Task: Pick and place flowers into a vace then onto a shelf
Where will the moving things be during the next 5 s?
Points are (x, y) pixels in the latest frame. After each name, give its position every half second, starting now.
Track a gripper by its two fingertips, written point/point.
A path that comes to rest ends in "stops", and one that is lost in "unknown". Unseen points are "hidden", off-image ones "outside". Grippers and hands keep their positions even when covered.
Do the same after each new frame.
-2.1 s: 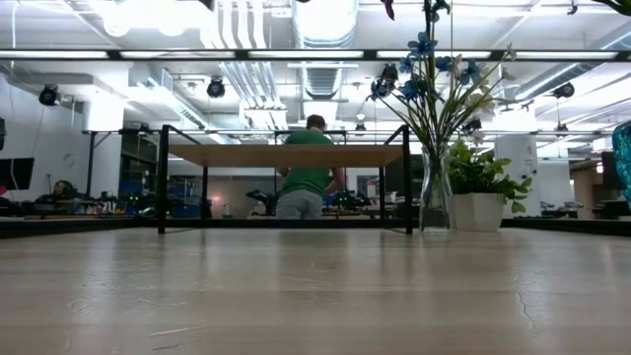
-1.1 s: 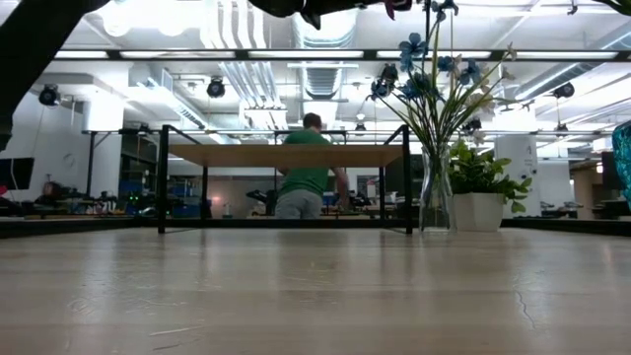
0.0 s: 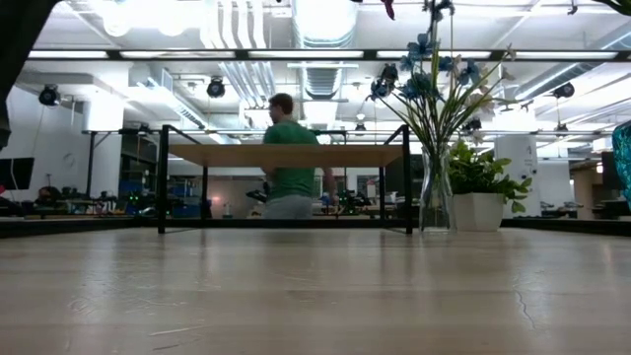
blue flower sprig: (430, 67) (430, 65) (431, 64) (438, 61) (436, 62) (436, 62) (441, 61) (432, 63) (428, 76) (430, 87) (430, 87)

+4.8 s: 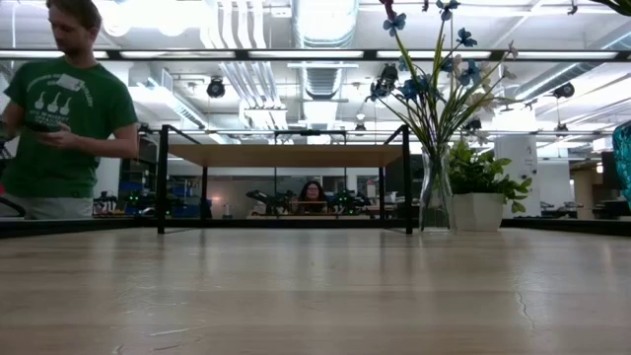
red flower sprig: hidden (236, 2) (255, 2) (275, 2) (298, 2) (313, 2) (317, 2) hidden (400, 2) (414, 3) (435, 7)

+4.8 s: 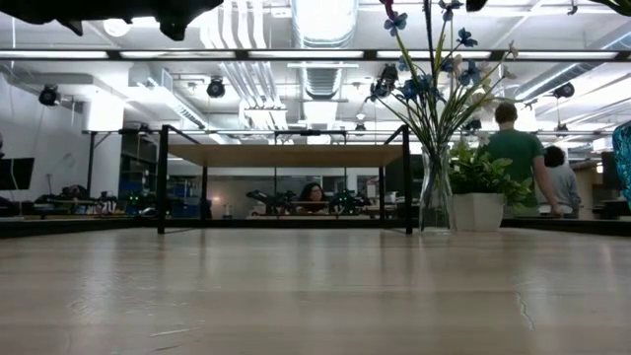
blue flower sprig: (430, 87) (431, 87) (433, 87) (432, 87) (429, 88) (428, 88) (426, 90) (424, 93) stops
red flower sprig: (427, 5) (447, 10) (467, 15) (476, 22) (469, 32) (461, 40) (451, 56) (446, 72) (440, 89) (439, 100) (444, 102)
robot's right gripper: outside outside outside (472, 35)/(472, 35) (470, 38)/(470, 38) (459, 42)/(459, 42) (451, 52)/(451, 52) (442, 64)/(442, 64) (433, 102)/(433, 102) (431, 105)/(437, 107) (439, 104)/(450, 107)

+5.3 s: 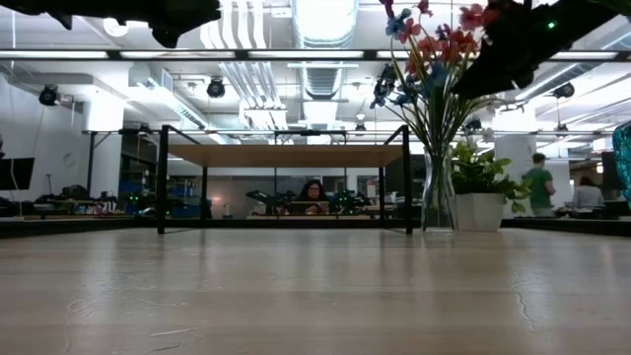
robot's right gripper: (449, 90)/(458, 96) (484, 87)/(489, 94) (515, 22)/(505, 43) (528, 18)/(512, 42) (504, 39)/(491, 60) (478, 117)/(478, 129) (464, 136)/(471, 146) (450, 151)/(461, 152) (439, 154)/(454, 155) (428, 161)/(446, 161) (423, 164)/(441, 164)

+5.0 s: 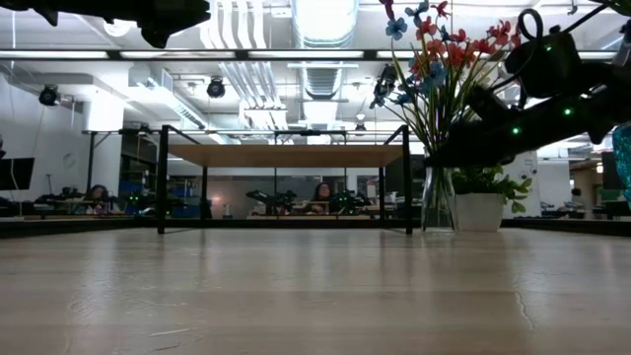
blue flower sprig: (427, 98) (431, 87) (435, 77) (434, 57) (429, 24) (427, 8) hidden hidden hidden (269, 21) (266, 29)
red flower sprig: (455, 107) (456, 98) (458, 89) (456, 69) (449, 36) (434, 12) (393, 5) (349, 14) (305, 22) (278, 31) (277, 39)
clear glass vase: (439, 190) (439, 180) (440, 171) (439, 151) (436, 114) (426, 78) (388, 60) (342, 72) (297, 84) (269, 94) (268, 102)
robot's right gripper: (423, 164)/(441, 164) (426, 164)/(437, 164) (426, 153)/(435, 154) (425, 121)/(433, 125) (424, 88)/(432, 92) (419, 51)/(424, 58) (380, 24)/(385, 31) (332, 20)/(337, 27) (281, 37)/(287, 44) (260, 65)/(267, 72) (257, 80)/(264, 85)

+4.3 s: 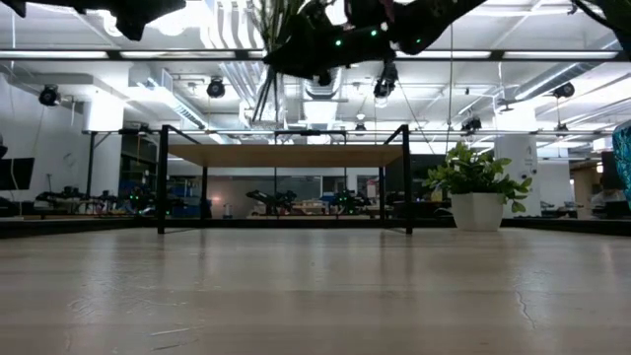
blue flower sprig: (270, 18) (267, 26) (265, 34) (262, 41) stops
red flower sprig: (279, 28) (278, 35) (276, 43) (275, 51) stops
clear glass vase: (269, 91) (269, 99) (268, 107) (267, 115) stops
robot's right gripper: (266, 53)/(273, 60) (256, 77)/(264, 83) (258, 82)/(266, 89) (259, 81)/(269, 88) (293, 56)/(303, 68) outside/(382, 3) outside outside outside outside outside

